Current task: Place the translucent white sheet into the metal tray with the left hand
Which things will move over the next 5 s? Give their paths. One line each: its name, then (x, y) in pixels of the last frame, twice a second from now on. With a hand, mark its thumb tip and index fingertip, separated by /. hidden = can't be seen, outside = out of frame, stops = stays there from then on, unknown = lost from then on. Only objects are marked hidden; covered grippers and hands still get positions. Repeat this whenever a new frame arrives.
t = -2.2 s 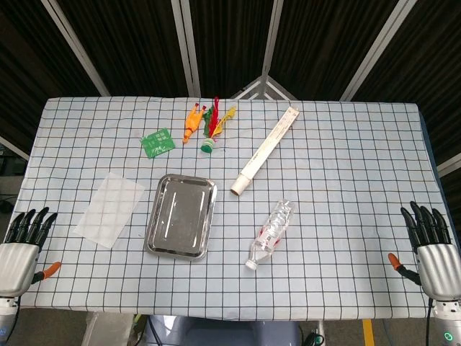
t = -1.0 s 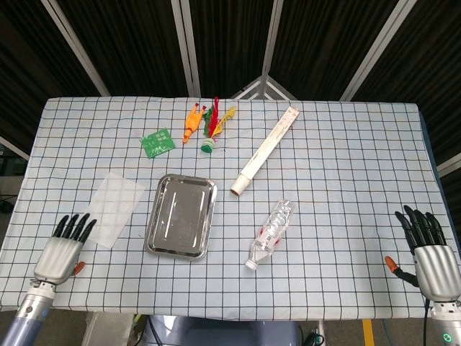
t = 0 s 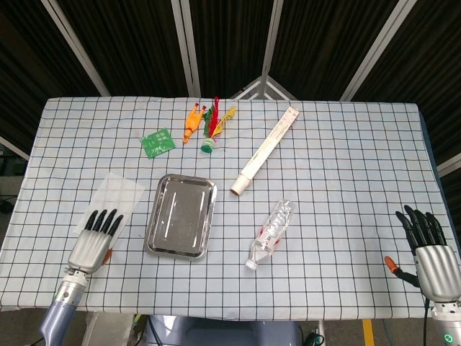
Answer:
translucent white sheet: (109, 210) (109, 208) (108, 202) (108, 197) (110, 196) (116, 188) (161, 190) (177, 209) (165, 205) (162, 205) (170, 213)
left robot hand: (110, 249)/(122, 215) (110, 246)/(121, 212) (107, 239)/(117, 208) (104, 233)/(109, 217) (103, 228)/(104, 223) (109, 211)/(110, 208) (137, 188)/(139, 185) (156, 211)/(159, 208) (138, 206)/(140, 202) (131, 204)/(134, 200) (140, 223)/(142, 219)

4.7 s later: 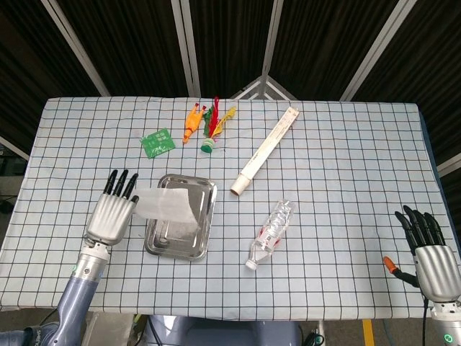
translucent white sheet: (164, 207) (173, 217) (172, 218) (167, 215) (172, 220) stops
left robot hand: (133, 205)/(135, 202) (145, 234)/(146, 230) (138, 232)/(140, 228) (134, 226)/(135, 222) (140, 254)/(145, 221) (147, 258)/(162, 224) (160, 246)/(177, 218) (165, 248)/(185, 225) (165, 251)/(185, 230) (166, 251)/(183, 227) (173, 248)/(187, 222)

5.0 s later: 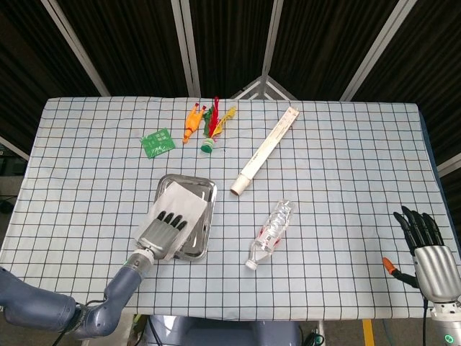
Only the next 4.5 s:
translucent white sheet: (170, 220) (171, 219) (172, 218) (174, 216) (174, 216) (175, 216) (176, 216) (178, 216) stops
left robot hand: (173, 248)/(187, 222) (176, 246)/(190, 218) (180, 243)/(192, 214) (185, 238)/(194, 210) (187, 236)/(196, 208) (188, 236)/(197, 208) (190, 235)/(197, 207) (193, 234)/(200, 207) (194, 234)/(200, 208) (179, 236)/(189, 189)

